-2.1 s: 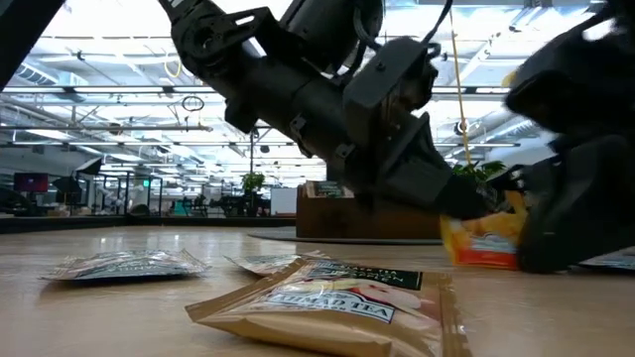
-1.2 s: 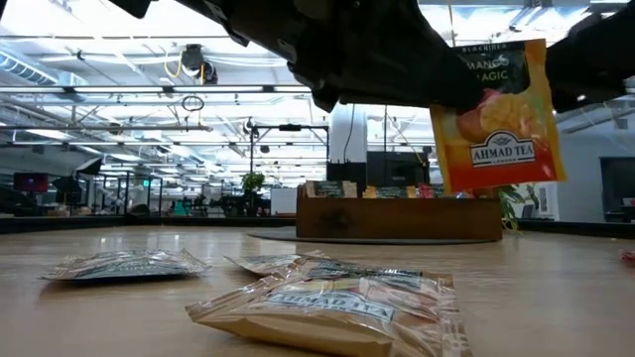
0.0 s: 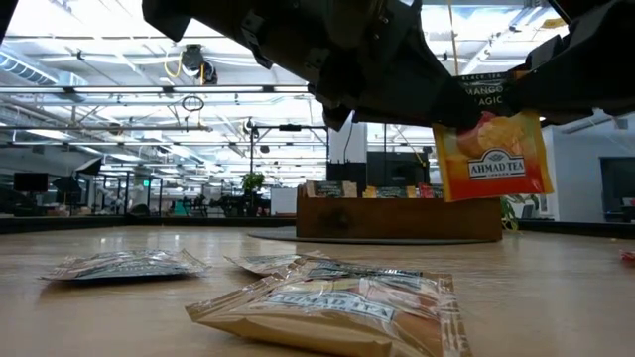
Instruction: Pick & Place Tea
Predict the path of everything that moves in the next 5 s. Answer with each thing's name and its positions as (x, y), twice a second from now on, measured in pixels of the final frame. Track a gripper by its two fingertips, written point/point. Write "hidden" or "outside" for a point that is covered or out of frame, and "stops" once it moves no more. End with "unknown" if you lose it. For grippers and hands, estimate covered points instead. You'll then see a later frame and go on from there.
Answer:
orange mango tea packet: (491, 136) (494, 158) (436, 117) (394, 153) (394, 185) (388, 203) stops
tan vanilla cinnamon tea packet: (284, 265) (284, 265) (284, 265) (284, 265) (284, 265) (284, 265) (284, 265) (284, 265) (284, 265) (285, 265) (324, 262)
robot's left gripper: (477, 121)/(478, 121) (417, 111)/(435, 96) (318, 123)/(318, 122) (321, 114)/(321, 112) (325, 111)/(325, 109) (323, 114)/(323, 114) (318, 119)/(318, 118) (266, 149)/(266, 148) (282, 193)/(282, 192) (256, 251)/(256, 251) (302, 262)/(303, 262)
robot's right gripper: (496, 103)/(496, 103) (501, 127)/(501, 127) (449, 100)/(449, 100) (398, 126)/(398, 126) (395, 164)/(395, 164) (391, 188)/(391, 188) (386, 166)/(384, 167) (429, 85)/(421, 90) (462, 137)/(462, 138) (391, 215)/(391, 215) (394, 232)/(393, 232)

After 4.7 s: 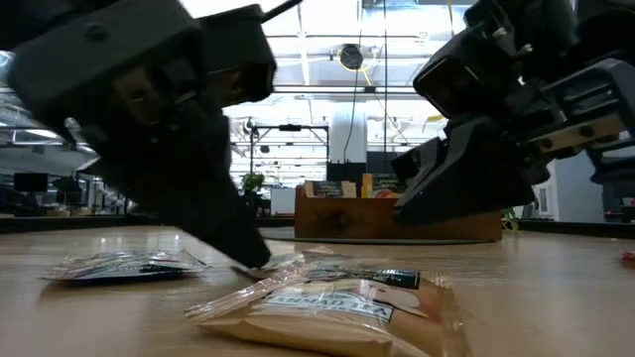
tan vanilla cinnamon tea packet: (293, 264) (345, 261) (370, 261) (387, 260) (377, 257) (347, 258) (347, 258) (343, 256) (339, 252) (382, 210) (416, 165)
robot's left gripper: (268, 265)/(268, 265) (310, 258)/(312, 258) (331, 269)/(332, 269) (347, 261)/(350, 261) (356, 192)/(361, 189) (295, 240)/(319, 230) (292, 252)/(330, 230) (301, 272)/(333, 253) (293, 284)/(318, 263) (332, 255)/(333, 254) (393, 141)/(393, 140)
robot's right gripper: (387, 226)/(387, 226) (393, 228)/(393, 228) (409, 215)/(409, 215) (421, 288)/(421, 288) (452, 325)/(452, 325) outside outside outside outside (433, 328)/(433, 328) (543, 35)/(534, 39)

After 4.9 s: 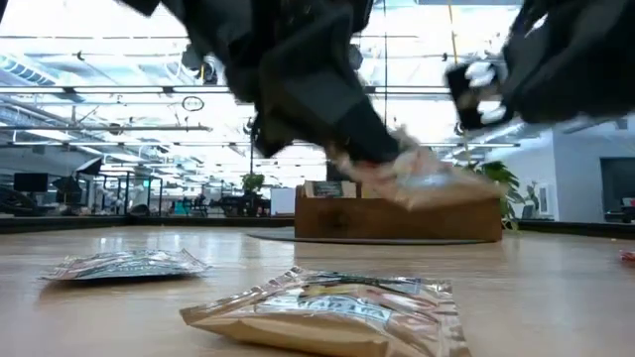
tan vanilla cinnamon tea packet: (417, 177) (414, 120) (415, 89) (422, 95) (442, 127) (436, 129) (430, 131) (426, 129) (428, 112) (425, 107) (420, 114)
robot's left gripper: (389, 169)/(391, 167) (394, 79)/(395, 78) (395, 81)/(395, 81) (405, 89)/(407, 88) (425, 111)/(426, 111) (415, 120)/(417, 120) (362, 128)/(379, 119) (389, 83)/(418, 62) (387, 88)/(416, 71) (404, 76)/(405, 76) (393, 87)/(393, 87)
robot's right gripper: (500, 126)/(497, 127) (484, 51)/(466, 65) (428, 59)/(406, 91) (417, 54)/(394, 88) (414, 93)/(405, 105) (411, 102)/(411, 102) (431, 124)/(431, 124) (442, 86)/(442, 86) (444, 72)/(444, 72) (443, 66)/(443, 66) (454, 46)/(441, 55)

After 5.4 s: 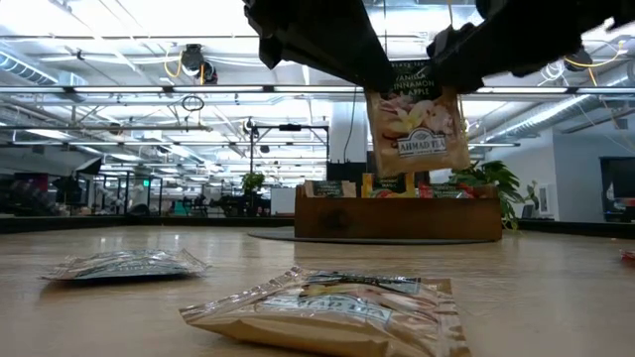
tan vanilla cinnamon tea packet: (416, 117) (417, 116) (422, 139) (427, 169) (406, 171) (348, 134) (336, 169) (333, 187) (329, 205) (327, 208) (326, 210)
robot's left gripper: (391, 88)/(391, 88) (391, 89)/(391, 89) (389, 87)/(394, 84) (289, 109)/(291, 108) (151, 62)/(149, 62) outside (211, 45)/(203, 41) (210, 50)/(207, 49) (226, 53)/(212, 45) (224, 52)/(215, 46) (236, 78)/(230, 73)
robot's right gripper: (430, 79)/(405, 95) (423, 77)/(416, 82) (425, 104)/(425, 104) (435, 165)/(435, 165) (408, 143)/(408, 143) (354, 113)/(354, 113) (343, 146)/(343, 146) (340, 168)/(340, 168) (330, 187)/(330, 187) (323, 175)/(323, 175) (384, 102)/(375, 112)

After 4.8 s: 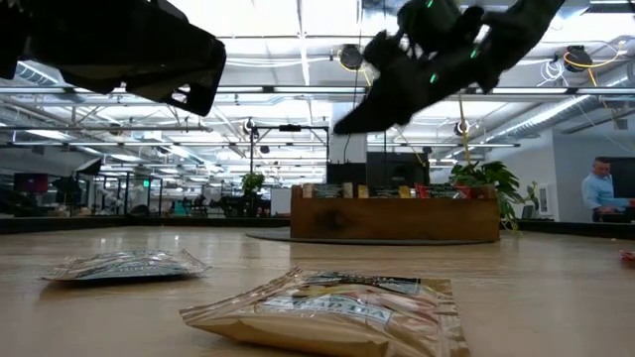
red tea packet: (630, 257) (630, 257) (630, 257) (630, 257) (630, 257) (626, 259) (608, 262) (606, 260) (605, 260) (585, 259) (578, 256)
robot's left gripper: (224, 56)/(215, 51) (254, 96)/(252, 90) (416, 23)/(415, 14) (468, 111)/(469, 105) (471, 104)/(473, 97) (472, 101)/(474, 94) (472, 101)/(474, 94) (477, 87)/(478, 79) (480, 82)/(482, 74) (480, 83)/(483, 75) (477, 91)/(480, 84)
robot's right gripper: (328, 134)/(328, 137) (549, 65)/(546, 67) outside outside outside outside (619, 230)/(619, 230) outside outside outside (559, 174)/(559, 174)

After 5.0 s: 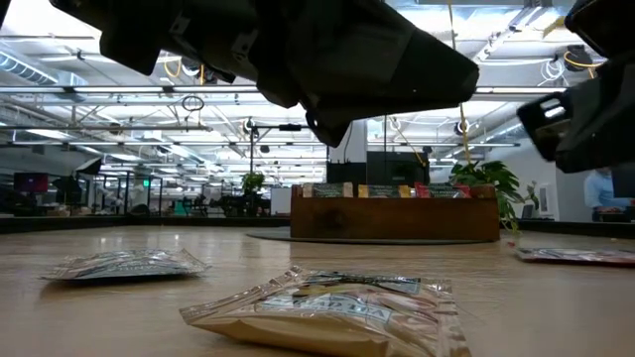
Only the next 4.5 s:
robot's left gripper: (477, 91)/(480, 84) (475, 95)/(478, 88) (469, 107)/(471, 101) (591, 211)/(601, 208) (552, 272)/(560, 273) (519, 253)/(525, 255) (521, 232)/(527, 232) outside outside outside
robot's right gripper: (559, 174)/(559, 174) (573, 242)/(573, 242) (619, 282)/(619, 282) (591, 240)/(591, 240) outside outside outside (618, 227)/(618, 227) (590, 226)/(572, 223) (606, 220)/(588, 236)

